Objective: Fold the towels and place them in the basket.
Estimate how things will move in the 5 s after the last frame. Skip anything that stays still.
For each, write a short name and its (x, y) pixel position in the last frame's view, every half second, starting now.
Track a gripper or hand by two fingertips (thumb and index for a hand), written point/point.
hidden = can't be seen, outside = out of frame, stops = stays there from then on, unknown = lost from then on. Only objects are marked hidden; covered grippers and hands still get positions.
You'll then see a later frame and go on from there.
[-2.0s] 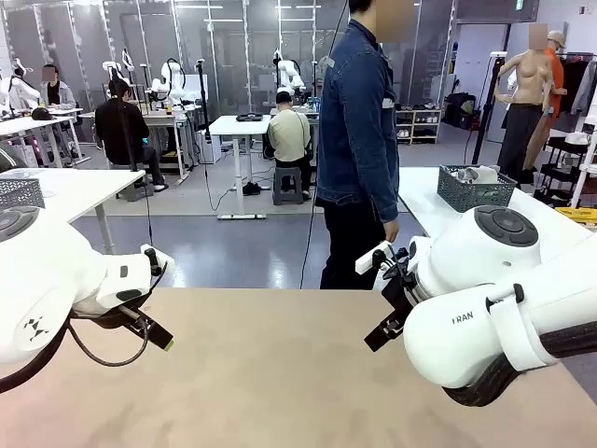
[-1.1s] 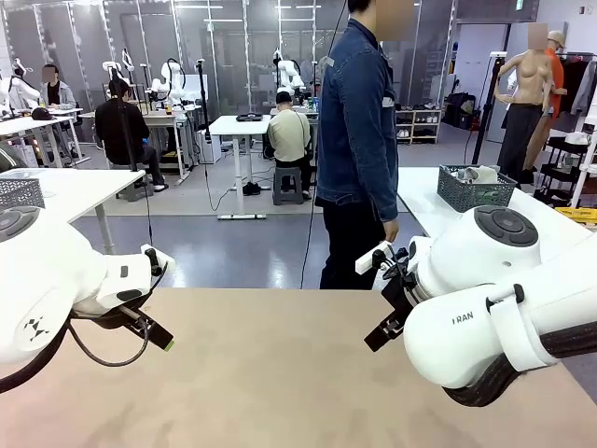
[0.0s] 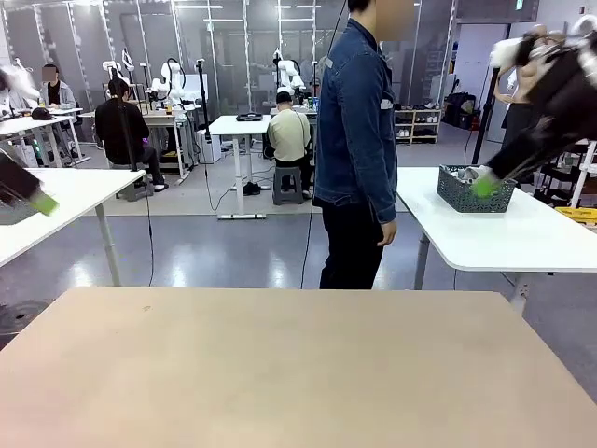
dark gray perforated basket: (477, 189) (477, 189) (477, 189) (477, 189) (473, 188) (454, 184) (451, 164) (467, 123) (470, 112) (477, 109) (470, 171)
green towel with loop: (479, 195) (479, 195) (479, 195) (479, 195) (475, 194) (455, 189) (453, 170) (469, 126) (455, 153) (441, 177) (441, 177)
green towel: hidden hidden hidden hidden hidden hidden hidden hidden (453, 164) (446, 182) (446, 182)
blue-gray towel: (476, 178) (476, 178) (476, 178) (476, 178) (472, 177) (456, 174) (450, 152) (451, 126) (431, 156) (407, 171) (407, 171)
pale blue towel: (479, 176) (479, 176) (479, 176) (479, 176) (476, 175) (460, 171) (453, 150) (450, 131) (432, 169) (417, 174) (417, 174)
hand on the left: (393, 239)/(380, 245) (394, 242)/(381, 247) (398, 244)/(386, 250) (465, 191)/(464, 204) (488, 174)/(493, 186) (468, 169)/(470, 182) (464, 147)/(465, 161) (469, 105)/(479, 118) (469, 96)/(480, 107) (471, 92)/(486, 102) (476, 152)/(485, 165)
robot's left gripper: (43, 205)/(9, 194) outside outside stops
robot's right gripper: (513, 178)/(478, 191) outside/(581, 183) outside/(594, 179) stops

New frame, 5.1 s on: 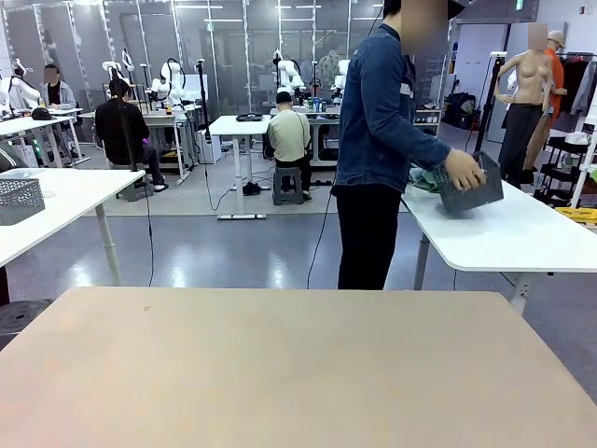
dark gray perforated basket: (468, 183) (500, 212) (548, 223) stops
green towel with loop: (441, 177) (441, 177) (441, 177) (441, 177) (441, 177) (441, 172) (436, 169) (402, 187) (303, 235) (275, 277) (272, 324)
hand on the left: (477, 163)/(485, 177) (451, 211)/(453, 224) (370, 252)/(361, 259) (384, 243)/(375, 250) (410, 236)/(399, 244) (418, 220)/(408, 228) (425, 186)/(421, 196) (407, 151)/(411, 163) (286, 198)/(281, 207) (240, 237)/(235, 247) (227, 276)/(223, 289)
hand on the right: outside outside (514, 191)/(519, 200) (473, 184)/(473, 191) (426, 183)/(436, 177) (431, 165)/(444, 157) (435, 140)/(445, 135) (406, 139)/(415, 140) (344, 189)/(349, 195) (327, 236)/(333, 243) (334, 277)/(338, 288)

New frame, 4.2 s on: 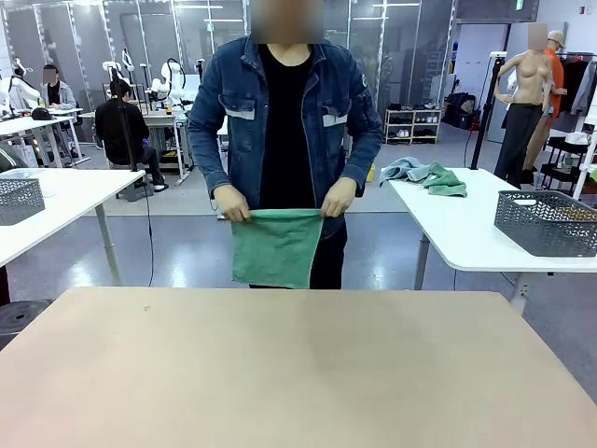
green towel with loop: (276, 248) (274, 296) (271, 343) (269, 391) (262, 371) stops
hand on the left: (248, 214)/(243, 221) (235, 253)/(230, 264) (222, 292)/(218, 306) (209, 331)/(206, 349) (214, 309)/(210, 326) (215, 275)/(210, 286) (227, 253)/(221, 259) (287, 276)/(279, 282) (346, 261)/(335, 267) (393, 230)/(382, 236) (374, 242)/(363, 248)
hand on the right: (324, 212)/(329, 216) (330, 253)/(335, 261) (336, 293)/(340, 306) (342, 334)/(346, 352) (334, 316)/(338, 330) (343, 269)/(346, 279) (351, 228)/(354, 235) (354, 211)/(358, 219) (377, 184)/(384, 184) outside outside
robot's left gripper: outside outside outside outside outside outside outside outside outside (33, 254)/(30, 204) (63, 311)/(65, 261)
robot's right gripper: outside/(594, 180) outside/(594, 180) outside/(594, 180) outside/(594, 180) outside/(594, 180) outside/(594, 180) outside/(594, 180) outside/(593, 179) (547, 176)/(517, 205) (448, 233)/(436, 276) (415, 286)/(407, 331)

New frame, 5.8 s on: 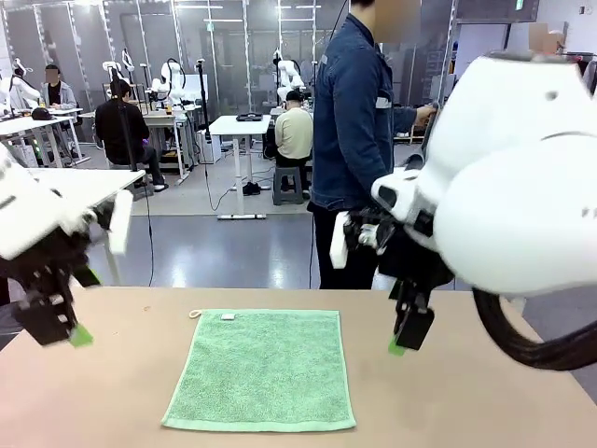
blue-gray towel: (425, 149) (432, 136) (424, 162) (415, 196) (422, 199) (438, 183) (470, 179) (457, 195) (440, 203) stops
hand on the left: outside outside outside (436, 175)/(430, 186) (453, 173)/(447, 184) (479, 149)/(476, 160) (484, 156)/(480, 166) (455, 183)/(449, 193) (428, 198)/(423, 207) (454, 189)/(449, 200) (476, 190)/(471, 200)
hand on the right: (428, 115)/(436, 110) (431, 96)/(438, 91) (431, 118)/(439, 113) (433, 157)/(441, 156) outside outside (446, 145)/(453, 147) outside outside outside outside
robot's left gripper: (84, 341)/(96, 287) (136, 396)/(159, 344) (161, 423)/(179, 375) (166, 433)/(181, 386) (167, 440)/(180, 394) (166, 446)/(179, 401) outside/(179, 407) (176, 434)/(180, 419) (178, 428)/(180, 422) (180, 426)/(181, 421) (169, 412)/(171, 406)
robot's right gripper: (399, 300)/(396, 348) (356, 345)/(362, 397) (343, 372)/(353, 423) (345, 383)/(356, 432) (342, 393)/(348, 441) (339, 399)/(343, 446) (341, 401)/(345, 446) (340, 419)/(341, 428) (339, 411)/(339, 421) (338, 415)/(338, 416) (334, 413)/(334, 415)

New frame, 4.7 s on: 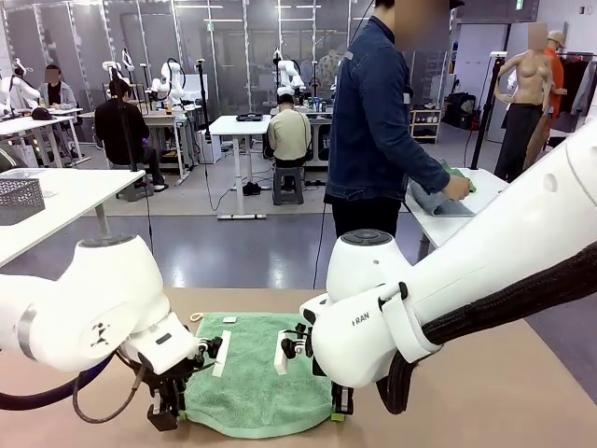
blue-gray towel: (438, 200) (443, 200) hidden hidden (450, 207) (450, 207) (450, 207) hidden hidden hidden hidden
hand on the left: (468, 185)/(464, 197) (481, 193)/(476, 203) outside outside outside (386, 252)/(377, 259) outside outside outside outside outside
robot's left gripper: (181, 421)/(182, 415) (161, 403)/(163, 397) (163, 383)/(166, 377) (179, 361)/(181, 356) (185, 339)/(186, 336) (188, 338)/(189, 334) (191, 338)/(192, 334) (202, 339)/(202, 335) (195, 344)/(195, 341) (194, 346)/(194, 340) (196, 347)/(197, 324)
robot's right gripper: (338, 417)/(338, 419) (336, 399)/(336, 401) (340, 370)/(340, 372) (324, 348)/(324, 349) (327, 337)/(326, 338) (325, 334)/(325, 335) (326, 335)/(326, 336) (330, 347)/(330, 348) (330, 344)/(330, 344) (332, 343)/(328, 349) (330, 335)/(323, 344)

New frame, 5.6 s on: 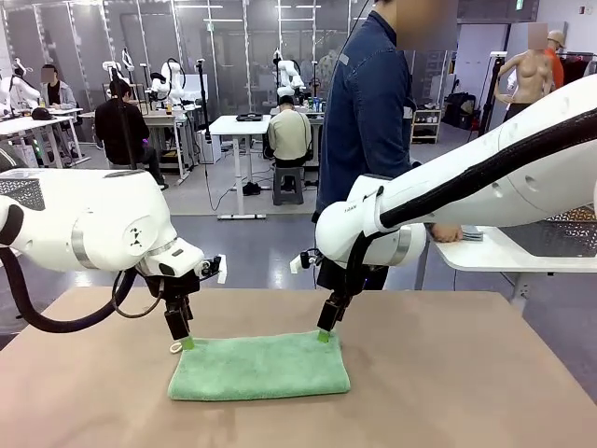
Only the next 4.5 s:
green towel with loop: (259, 367) (259, 367) (259, 367) (259, 367) (259, 367) (259, 367) (259, 367) (263, 367) (265, 367) (283, 367)
green towel: hidden hidden hidden hidden (453, 179) (453, 179) (453, 179) (451, 178) (447, 159) (428, 163)
blue-gray towel: (459, 231) (479, 241) (484, 242) stops
hand on the left: (461, 232)/(456, 241) (480, 243)/(473, 252) (471, 240)/(465, 252) outside outside outside outside outside outside (443, 139)/(445, 149)
hand on the right: outside outside outside outside outside (406, 180)/(411, 175) (427, 177)/(437, 175) (431, 177)/(440, 173) (440, 140)/(449, 136) (434, 125)/(442, 121)
robot's left gripper: (188, 345)/(189, 318) (189, 346)/(190, 320) (168, 300)/(166, 275) (66, 228)/(61, 207) outside outside stops
robot's right gripper: (338, 320)/(323, 339) (337, 321)/(323, 340) (342, 327)/(314, 339) (354, 342)/(316, 351) (361, 355)/(321, 361) (359, 360)/(319, 364) (354, 366)/(320, 369) (344, 366)/(322, 367) (331, 366)/(329, 366) (345, 364)/(343, 365)

